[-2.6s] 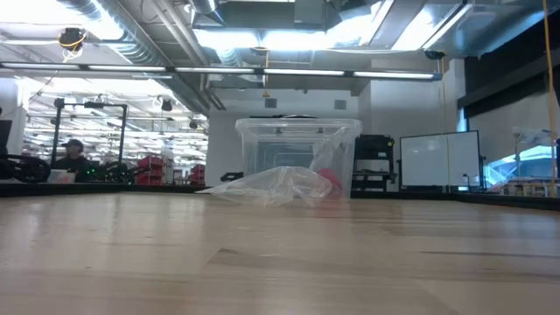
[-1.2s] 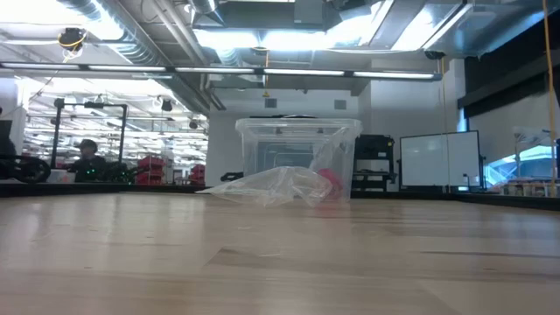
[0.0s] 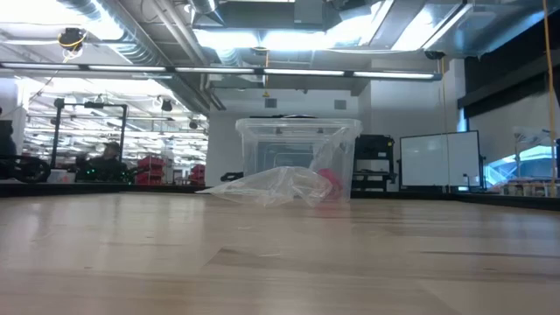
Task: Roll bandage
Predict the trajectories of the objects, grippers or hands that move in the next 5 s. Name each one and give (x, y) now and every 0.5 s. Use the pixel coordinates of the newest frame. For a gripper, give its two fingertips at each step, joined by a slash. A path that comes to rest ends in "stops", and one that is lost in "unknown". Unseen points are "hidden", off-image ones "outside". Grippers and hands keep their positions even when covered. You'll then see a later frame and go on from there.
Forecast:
pink bandage: hidden hidden hidden hidden hidden hidden hidden hidden (110, 82) (244, 145) (271, 157)
robot's left gripper: outside outside outside outside outside outside outside outside (318, 5)/(319, 3) (301, 36)/(304, 13) (119, 18)/outside
robot's right gripper: outside outside outside outside outside outside outside outside outside outside outside/(522, 5)

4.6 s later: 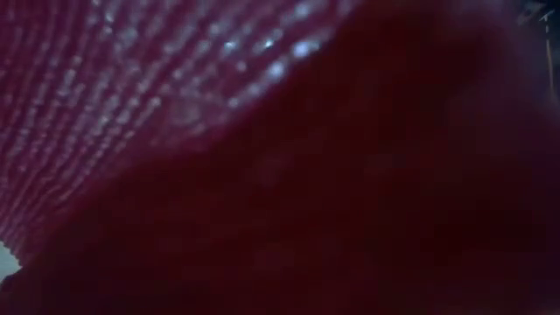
pink bandage: (271, 157) (271, 157) (249, 165) (283, 184) (405, 202) (436, 209) (440, 213) (438, 215) (430, 217) (423, 218) (418, 221)
robot's left gripper: (273, 36)/outside (88, 61)/outside outside (270, 105)/(270, 89) (216, 23)/outside (315, 121)/(325, 100) (364, 128)/(383, 114) (383, 167)/(408, 164) (350, 186)/(378, 183) (329, 188)/(354, 182) (312, 200)/(337, 191)
robot's right gripper: outside outside/(524, 12) outside/(545, 26) outside/(489, 29) outside/(484, 29) outside/(492, 27) outside/(488, 66) outside/(489, 78) outside/(517, 86) outside/(432, 117) outside/(431, 193)

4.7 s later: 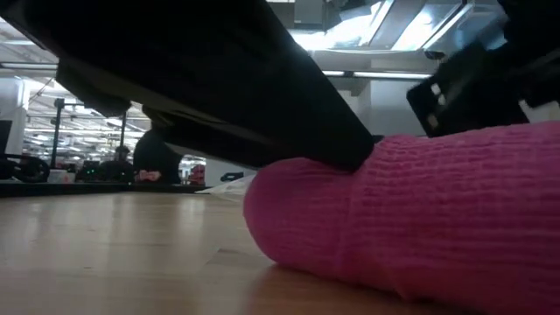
pink bandage: (420, 219) (417, 222) (410, 219) stops
robot's left gripper: (322, 196)/(347, 191) (301, 206)/(322, 200) (282, 215)/(294, 214) (272, 218)/(280, 214) (275, 216)/(285, 213) (275, 216)/(286, 212) (276, 216)/(287, 213) (276, 216)/(287, 212) (277, 214)/(289, 210) (281, 212)/(296, 206) (284, 211)/(301, 203)
robot's right gripper: outside/(438, 99) outside/(431, 202) outside/(403, 97) (524, 214)/(421, 219) (496, 136)/(398, 175) (544, 222)/(433, 226) outside/(435, 235) (459, 102)/(394, 135) (301, 157)/(297, 174) (292, 193)/(290, 200) (330, 220)/(312, 216)

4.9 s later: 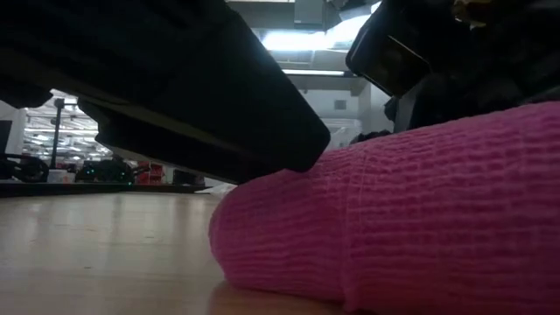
robot's left gripper: (283, 211)/(300, 204) (283, 211)/(300, 203) (283, 211)/(301, 202) (285, 209)/(303, 199) (286, 198)/(302, 185) (333, 71)/outside (316, 229)/(355, 257) (307, 244)/(339, 282) (307, 247)/(340, 287) stops
robot's right gripper: (312, 222)/(301, 221) (506, 108)/(422, 137) (526, 86)/(432, 118) outside/(439, 203) outside/(446, 215) (435, 20)/(380, 70) (405, 112)/(366, 133) (413, 158)/(359, 177) (413, 203)/(357, 211) (435, 129)/(381, 155) (340, 164)/(321, 179)

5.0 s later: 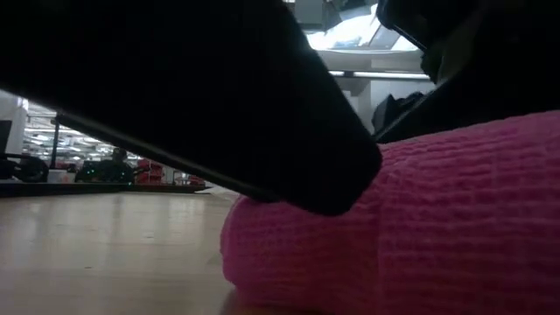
pink bandage: (404, 223) (389, 220) (416, 219) (428, 219) (435, 218) (438, 218) stops
clear plastic bag: (273, 186) hidden (273, 186) (273, 186) (273, 186) (273, 186) (273, 186) (282, 186) (296, 186) (313, 191) (324, 192)
robot's left gripper: (307, 247)/(343, 285) (302, 255)/(335, 300) (311, 223)/(344, 246) (324, 216)/(365, 231) (323, 217)/(365, 231) (317, 44)/outside (285, 137)/(298, 139) (294, 153)/(302, 159) (317, 204)/(331, 202) (308, 110)/(311, 105) (296, 162)/(301, 161)
robot's right gripper: (340, 164)/(321, 179) (314, 175)/(298, 187) outside/(456, 99) outside/(473, 191) outside/(471, 234) outside/(480, 86) (463, 142)/(432, 134) (380, 151)/(376, 152) (377, 156)/(374, 150) (376, 152)/(372, 150) (376, 183)/(382, 190)

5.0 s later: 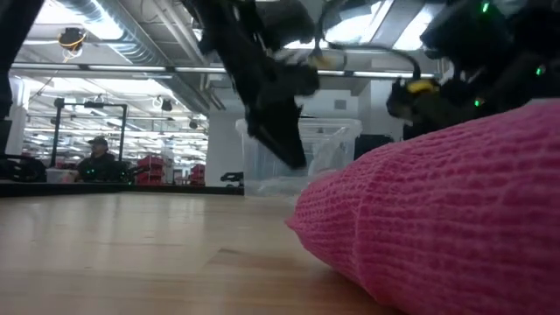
clear plastic bag: (324, 192) (329, 194) (334, 197) (338, 182) (341, 153) (344, 128) (352, 126) (346, 128) (341, 123) (338, 118) (343, 120)
robot's left gripper: (296, 162)/(301, 161) (314, 196)/(319, 187) (328, 207)/(332, 201) (325, 166)/(325, 166) (325, 99)/(325, 99) (327, 97)/(328, 98) (340, 86)/(340, 86) (350, 80)/(353, 80) (361, 62)/(369, 60) (365, 56)/(371, 54) (368, 60)/(370, 60)
robot's right gripper: (376, 183)/(382, 190) (383, 175)/(386, 193) (381, 180)/(384, 194) (397, 125)/(390, 143) (393, 20)/(384, 41) (377, 55)/(373, 67) (375, 71)/(375, 71) (381, 86)/(381, 86) (378, 80)/(378, 80) (372, 65)/(372, 66) (373, 66)/(373, 67)

